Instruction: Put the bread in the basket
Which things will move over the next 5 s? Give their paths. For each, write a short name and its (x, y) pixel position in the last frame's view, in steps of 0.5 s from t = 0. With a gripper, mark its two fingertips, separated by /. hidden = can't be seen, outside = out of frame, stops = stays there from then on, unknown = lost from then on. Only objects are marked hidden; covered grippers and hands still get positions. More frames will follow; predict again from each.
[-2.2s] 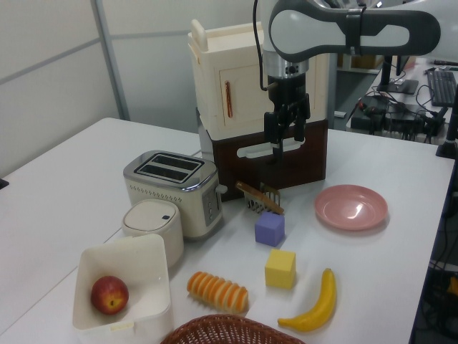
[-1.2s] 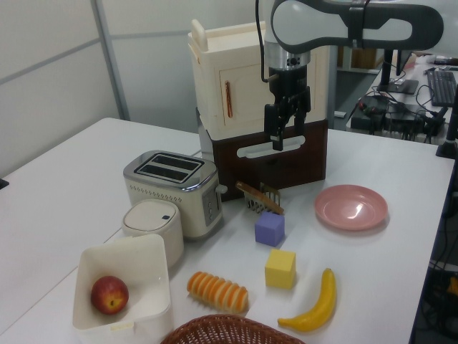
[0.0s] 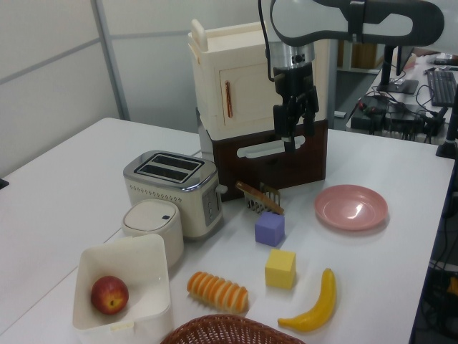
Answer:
gripper: (309, 135)/(291, 151) (309, 134)/(291, 150) (308, 134)/(290, 150) (274, 157)/(254, 174) (246, 196)/(221, 214) (236, 228)/(210, 246) (239, 245)/(215, 268) (242, 260)/(221, 286) (241, 258)/(220, 284) (243, 256)/(221, 281) (241, 254)/(220, 279)

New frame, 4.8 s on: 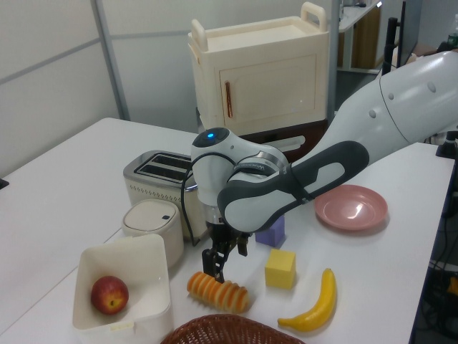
striped bread roll: (218, 292) (218, 292) (218, 292) (217, 292) (215, 290) (213, 286) (213, 280) (222, 252) (238, 241) (240, 268) (258, 299)
gripper: (242, 255)/(221, 280) (242, 254)/(220, 279) (245, 262)/(226, 290) (246, 270)/(226, 297) (241, 268)/(222, 295) (238, 266)/(220, 294) (231, 281)/(227, 286) (238, 257)/(236, 259) (256, 242)/(255, 244) (258, 270)/(257, 272) (280, 300)/(280, 304)

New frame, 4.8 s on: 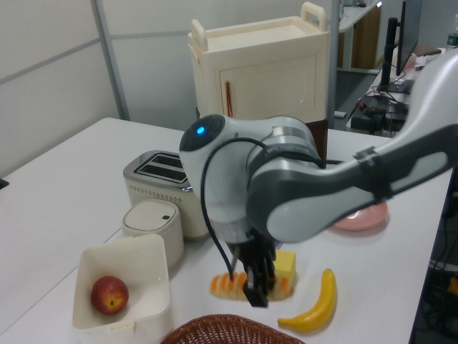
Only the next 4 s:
striped bread roll: (251, 287) (273, 327) hidden hidden hidden hidden hidden hidden hidden
gripper: (269, 283)/(269, 286) (296, 325)/(296, 329) (301, 335)/(302, 342) (291, 311)/outside (280, 268)/(277, 310) (286, 184)/(269, 213) (303, 136)/(277, 154) (299, 143)/(273, 160) (301, 141)/(276, 159)

